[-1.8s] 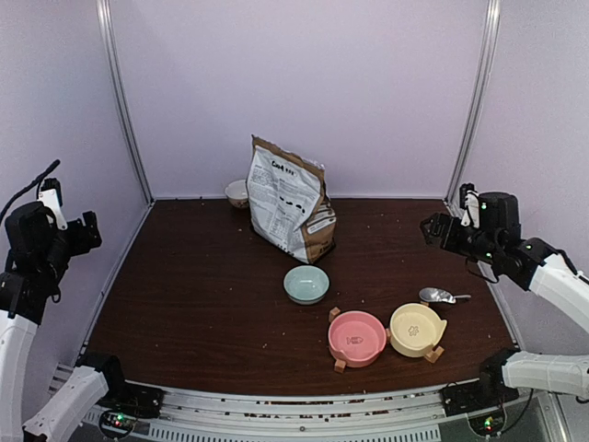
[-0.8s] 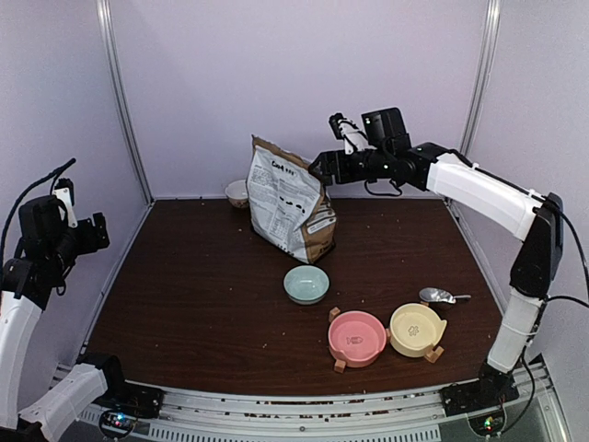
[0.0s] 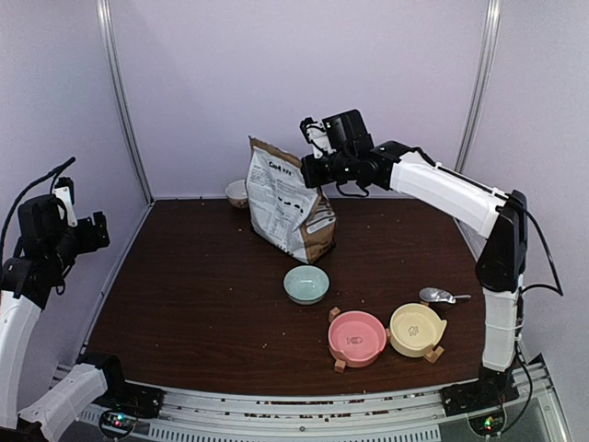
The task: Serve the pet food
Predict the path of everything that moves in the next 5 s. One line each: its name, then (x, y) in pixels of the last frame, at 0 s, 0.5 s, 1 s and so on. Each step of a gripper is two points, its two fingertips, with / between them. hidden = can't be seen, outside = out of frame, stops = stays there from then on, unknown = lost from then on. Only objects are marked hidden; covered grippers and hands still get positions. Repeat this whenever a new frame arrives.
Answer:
pet food bag: (289, 203) (256, 221) (229, 256) (222, 294) (222, 302) (223, 301) (233, 294) (238, 289) stops
robot's left gripper: (68, 226)/(105, 219) (68, 226)/(105, 219) (88, 224)/(121, 221) (134, 231)/(153, 221) (163, 251)/(177, 237) (166, 275)/(180, 264) (191, 290)/(207, 283) (189, 234)/(208, 226) (192, 246)/(209, 238) (192, 250)/(208, 243) (198, 252)/(209, 248)
robot's right gripper: (303, 170)/(303, 170) (238, 184)/(238, 184) (222, 223)/(222, 223) (220, 277)/(220, 277) (206, 276)/(242, 257) (279, 262)/(307, 253) (257, 312)/(283, 302) (261, 306)/(289, 295) (268, 275)/(299, 266) (272, 274)/(302, 266) (274, 274)/(305, 265)

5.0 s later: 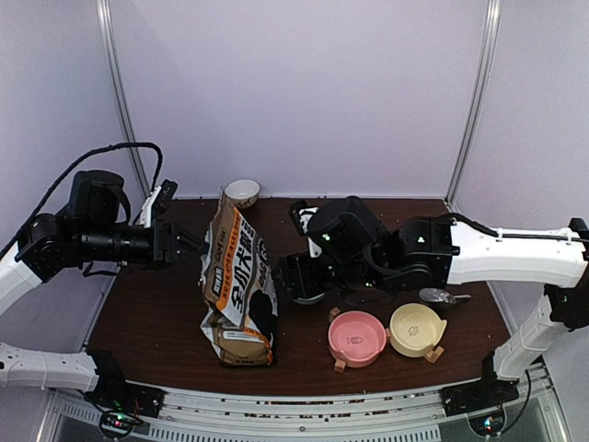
robot's left gripper: (198, 253)/(209, 248) (204, 252)/(211, 249) (209, 247)/(210, 246) (209, 246)/(209, 246) (209, 248)/(210, 247) (209, 248)/(209, 247) (198, 245)/(199, 245) (193, 227)/(218, 223) (213, 232)/(214, 232) stops
robot's right gripper: (274, 274)/(305, 265) (269, 259)/(301, 251) (228, 221)/(248, 219) (213, 226)/(223, 226) (212, 234)/(213, 234) (220, 236)/(220, 236) (235, 241)/(235, 241) (241, 231)/(241, 231) (242, 235)/(242, 234) (225, 219)/(244, 218) (224, 222)/(235, 222)

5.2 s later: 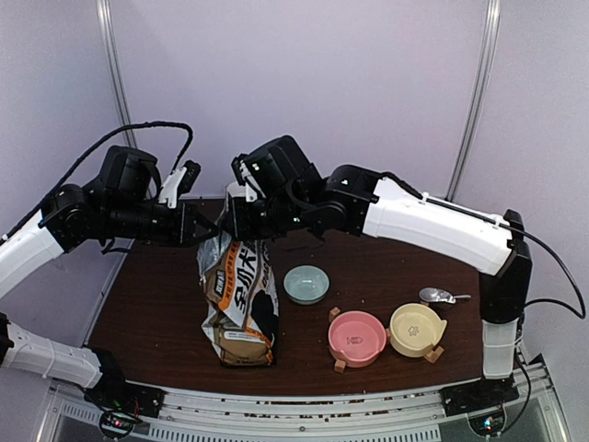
metal scoop: (441, 296) (441, 296) (441, 296) (441, 296) (441, 296) (442, 296) (437, 275) (399, 215) (359, 187) (355, 188) (351, 187)
robot's left gripper: (217, 232)/(217, 232) (196, 222)/(197, 222) (175, 202)/(200, 201) (159, 214)/(186, 209) (166, 217)/(193, 211) (167, 216)/(193, 209) (172, 181)/(196, 176) (281, 176)/(310, 177) (322, 196)/(353, 202) (329, 197)/(349, 200) (327, 203)/(330, 204)
robot's right gripper: (227, 223)/(231, 223) (257, 217)/(257, 217) (307, 199)/(337, 195) (440, 271)/(466, 282) (449, 288)/(461, 300) (447, 302)/(451, 307) (447, 285)/(447, 285) (411, 211)/(411, 211) (370, 186)/(370, 186) stops

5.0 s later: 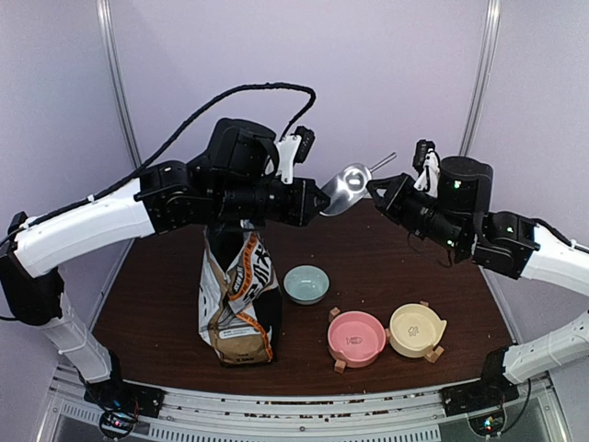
pet food bag: (238, 284) (238, 284) (238, 284) (238, 284) (238, 284) (238, 284) (239, 285) (245, 289) (257, 299) stops
metal scoop: (351, 187) (356, 209) (348, 231) (347, 241) (348, 235) (332, 216) (284, 203) (255, 213) hidden hidden hidden
robot's left gripper: (326, 203)/(330, 203) (327, 215)/(329, 215) (309, 236)/(311, 237) (313, 244)/(314, 244) (286, 226)/(305, 235) (193, 216)/(226, 221) (214, 230)/(215, 230) (232, 228)/(233, 229) (261, 239)/(262, 239) (271, 244)/(272, 244) (264, 238)/(265, 238)
robot's right gripper: (368, 186)/(368, 186) (366, 194)/(383, 203) (389, 202)/(406, 207) (377, 236)/(379, 236) (379, 236)/(379, 236) (370, 196)/(371, 196) (294, 180)/(296, 180) (271, 216)/(274, 215) (286, 272)/(288, 271) (275, 280)/(277, 281) (271, 269)/(272, 270)

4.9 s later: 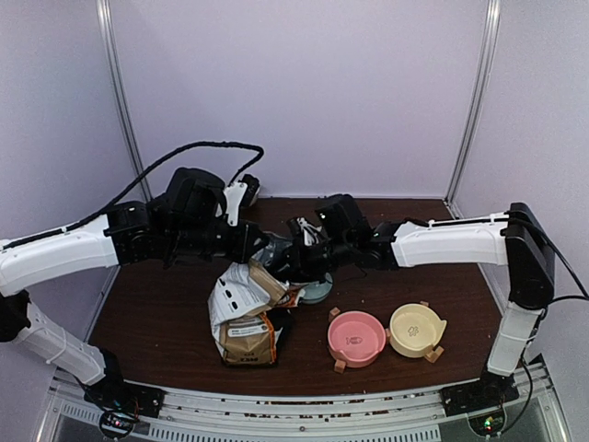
pet food bag: (253, 299) (257, 288) (256, 286) (253, 287) stops
metal scoop: hidden (273, 254) (284, 238) (284, 216) (285, 195) (286, 193) (289, 201) (297, 217) (297, 221) (302, 224) (323, 222)
robot's left gripper: (267, 241)/(267, 241) (247, 228)/(248, 228) (238, 221)/(252, 225) (216, 183)/(240, 208) (235, 191)/(251, 212) (246, 189)/(252, 198) (250, 196)/(251, 197) (259, 219)/(260, 219) (262, 222)/(262, 222) (265, 226)/(265, 226) (213, 197)/(245, 199)
robot's right gripper: (270, 273)/(271, 274) (298, 240)/(298, 241) (310, 231)/(310, 232) (313, 205)/(314, 206) (316, 182)/(316, 184) (315, 189)/(315, 191) (316, 190)/(316, 193) (318, 207)/(322, 214) (329, 219)/(331, 221) (330, 219)/(331, 219) (349, 218)/(350, 218)

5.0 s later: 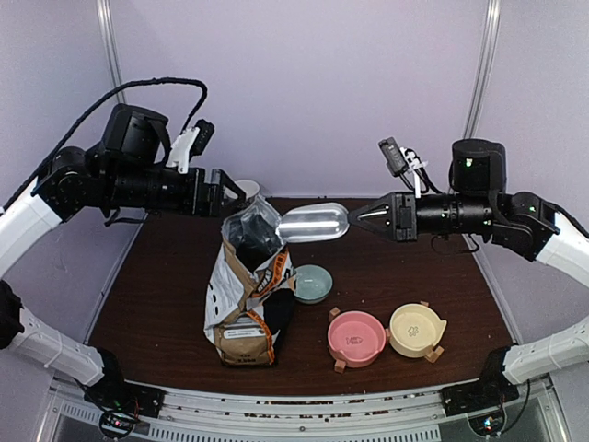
pet food bag: (250, 287) (229, 279) (180, 249) (198, 286) (227, 314) (241, 325) (241, 322) (234, 318) (225, 312) (219, 309) (217, 308)
metal scoop: (322, 222) (338, 223) (346, 225) (330, 260) (306, 309) hidden hidden hidden hidden hidden hidden
robot's left gripper: (213, 197)/(245, 199) (225, 234)/(227, 234) (171, 189)/(172, 189) (239, 274)/(240, 275) (282, 297)/(283, 298) (238, 260)/(268, 266) (170, 284)/(193, 282) (191, 292)/(192, 292) (176, 289)/(195, 287) (219, 260)/(249, 271) (237, 280)/(266, 297)
robot's right gripper: (349, 218)/(350, 218) (366, 219)/(367, 218) (368, 223)/(370, 223) (350, 260)/(352, 259) (319, 310)/(321, 309) (310, 322)/(312, 322) (304, 323)/(307, 323) (279, 322)/(281, 321) (251, 318)/(253, 318) (239, 298)/(241, 298) (241, 296)/(243, 296)

